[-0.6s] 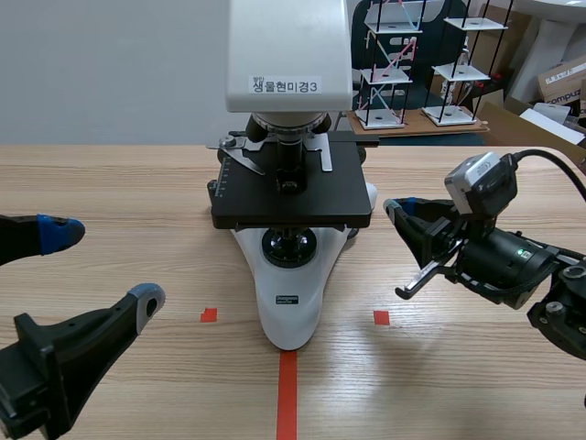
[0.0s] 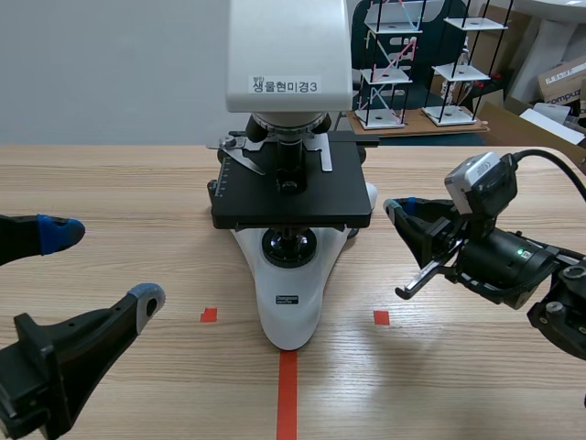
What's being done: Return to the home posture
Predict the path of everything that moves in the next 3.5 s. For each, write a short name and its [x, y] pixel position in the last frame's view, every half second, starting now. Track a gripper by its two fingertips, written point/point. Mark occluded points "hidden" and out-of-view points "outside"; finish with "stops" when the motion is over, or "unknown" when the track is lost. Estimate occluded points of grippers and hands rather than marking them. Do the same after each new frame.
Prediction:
right gripper: [394, 202]/[387, 204] [401, 203]/[379, 219] [408, 204]/[370, 233] [439, 207]/[377, 251] [469, 210]/[384, 269] [481, 212]/[387, 277] stops

